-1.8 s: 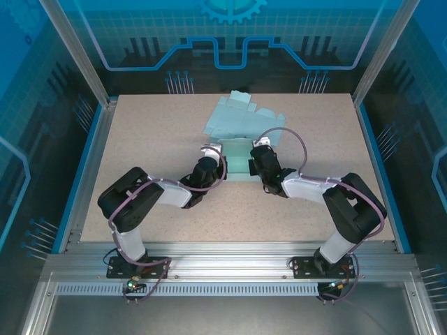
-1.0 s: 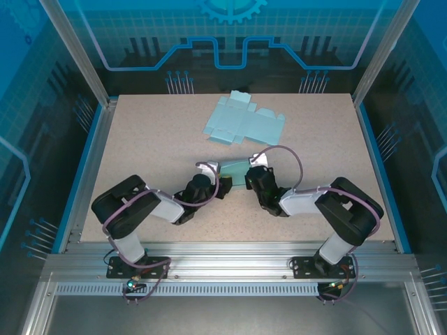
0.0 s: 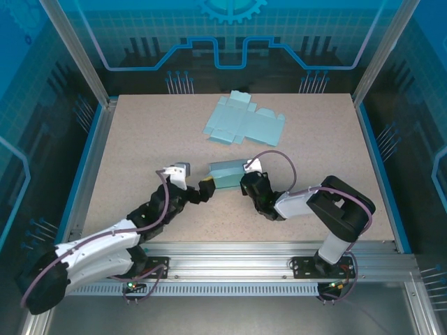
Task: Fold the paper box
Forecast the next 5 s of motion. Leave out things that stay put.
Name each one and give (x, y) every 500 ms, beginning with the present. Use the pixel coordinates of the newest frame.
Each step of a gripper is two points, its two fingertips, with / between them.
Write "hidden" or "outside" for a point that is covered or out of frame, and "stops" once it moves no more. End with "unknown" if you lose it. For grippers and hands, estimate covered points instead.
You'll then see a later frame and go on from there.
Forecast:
light blue paper box: (228, 174) (228, 178) (227, 181) stops
robot's left gripper: (189, 173)/(211, 177) (211, 147)/(228, 149) (229, 168)/(236, 168) (230, 170)/(237, 169) (232, 169)/(238, 168) (235, 169)/(241, 169) (234, 169)/(241, 169) (217, 163)/(227, 164) (179, 166)/(194, 162) (164, 168)/(186, 160) (158, 171)/(180, 162)
robot's right gripper: (250, 173)/(250, 173) (250, 174)/(250, 174) (246, 178)/(252, 177) (241, 184)/(260, 177) (240, 196)/(263, 183) (252, 174)/(276, 170) (247, 182)/(262, 180) (244, 183)/(260, 180) (234, 199)/(249, 180) (236, 206)/(243, 186) (226, 199)/(229, 186)

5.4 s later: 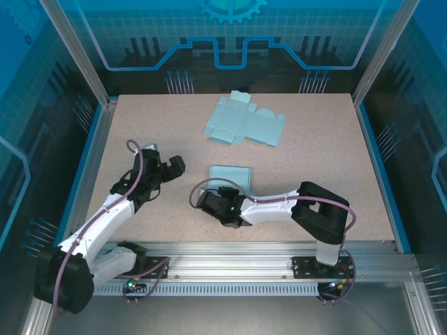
light blue paper box: (230, 182) (229, 186) (228, 189) (227, 191) (227, 192) (227, 192) (226, 192) (226, 192) (227, 191) (229, 189) (231, 188)
robot's left gripper: (157, 171)/(179, 162) (157, 171)/(179, 162) (163, 169)/(184, 161) (168, 164)/(189, 159) (178, 161)/(195, 164) (192, 163)/(200, 170) (195, 174)/(202, 181) (197, 173)/(204, 180) (199, 173)/(205, 179) (204, 175)/(206, 177) (209, 177)/(209, 177)
robot's right gripper: (226, 192)/(226, 190) (224, 185)/(225, 185) (227, 185)/(227, 184) (225, 184)/(226, 178) (223, 183)/(225, 172) (232, 178)/(239, 167) (252, 189)/(262, 183) (252, 190)/(262, 185) (251, 191)/(259, 188) (251, 189)/(254, 188) (256, 181)/(256, 181)

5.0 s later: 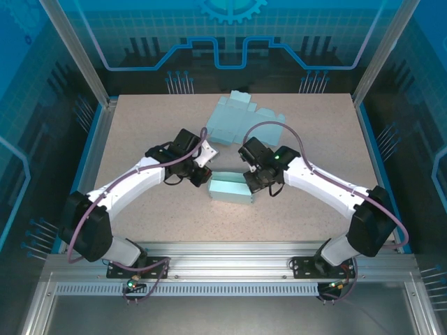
light blue paper box: (231, 188) (235, 179) (235, 179) (234, 179) (237, 180) (240, 180) (244, 181) stops
robot's left gripper: (209, 177)/(209, 177) (214, 172)/(214, 172) (215, 170)/(215, 170) (215, 170)/(215, 170) (216, 169)/(216, 169) (216, 173)/(217, 173) (220, 175)/(220, 175) (223, 174)/(223, 174) (226, 173)/(226, 173) (226, 173)/(226, 173) (223, 171)/(224, 171)
robot's right gripper: (256, 181)/(256, 181) (257, 172)/(257, 172) (256, 171)/(256, 171) (254, 170)/(255, 170) (256, 170)/(256, 170) (254, 169)/(258, 168) (255, 170)/(263, 168) (260, 171)/(269, 169) (268, 172)/(270, 172) (267, 173)/(269, 173) (264, 170)/(265, 170)

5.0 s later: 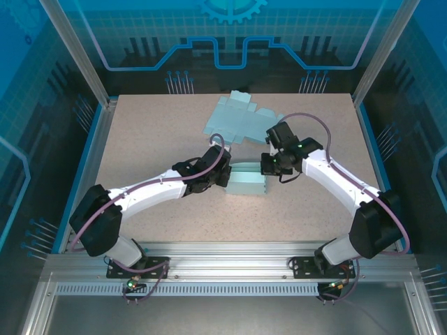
light blue paper box: (247, 179) (245, 178) (244, 178) (244, 178) (244, 179) (244, 179) (244, 179) (243, 178) (238, 181) (233, 184) (233, 184)
robot's left gripper: (223, 171)/(224, 171) (223, 170)/(224, 170) (223, 169)/(224, 169) (224, 169)/(225, 169) (225, 169)/(225, 169) (225, 170)/(225, 170) (224, 170)/(224, 170) (223, 169)/(224, 169) (216, 175)/(225, 176) (206, 163)/(219, 162) (209, 176)/(216, 173)
robot's right gripper: (263, 170)/(265, 170) (263, 170)/(263, 170) (263, 169)/(264, 169) (265, 171)/(265, 171) (265, 171)/(265, 171) (265, 170)/(265, 170) (264, 170)/(265, 170) (263, 170)/(264, 170) (258, 172)/(259, 172) (253, 173)/(253, 173) (252, 172)/(252, 172)

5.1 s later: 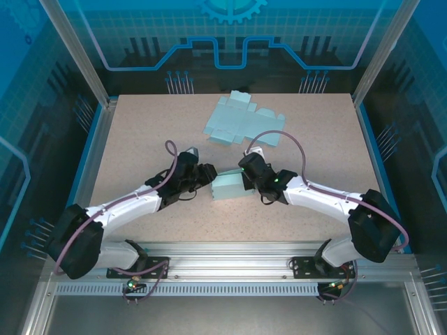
light blue paper box: (233, 184) (233, 184) (234, 187) (235, 189) (239, 195) (240, 196) (241, 196) (241, 193) (240, 186) (239, 179) (239, 176)
robot's left gripper: (210, 175)/(215, 173) (210, 176)/(213, 174) (212, 177)/(214, 176) (214, 177)/(216, 176) (209, 189)/(213, 187) (195, 183)/(208, 182) (217, 182)/(231, 205) (227, 169)/(238, 193) (221, 166)/(235, 187) (209, 167)/(229, 177) (207, 170)/(225, 174)
robot's right gripper: (252, 172)/(252, 172) (253, 173)/(253, 173) (253, 178)/(261, 176) (248, 185)/(260, 180) (241, 191)/(259, 179) (241, 177)/(261, 167) (246, 170)/(266, 167) (251, 178)/(268, 178) (254, 171)/(272, 173) (252, 168)/(268, 170) (253, 169)/(263, 170)

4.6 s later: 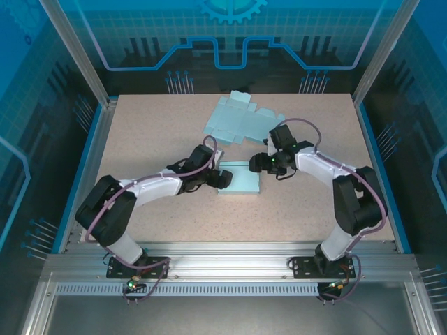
light blue paper box: (239, 177) (239, 176) (237, 175) (233, 174) (229, 173) (228, 170) stops
robot's left gripper: (208, 169)/(227, 176) (208, 170)/(225, 173) (211, 172)/(225, 173) (210, 173)/(216, 172) (208, 171)/(212, 169) (207, 170)/(210, 168) (194, 154)/(205, 152) (194, 124)/(206, 134) (209, 137)/(213, 160) (219, 153)/(220, 175) (221, 158)/(221, 174)
robot's right gripper: (252, 168)/(267, 170) (253, 168)/(261, 169) (249, 167)/(263, 169) (248, 167)/(261, 171) (240, 165)/(251, 171) (236, 165)/(242, 168) (237, 161)/(241, 159) (235, 162)/(239, 155) stops

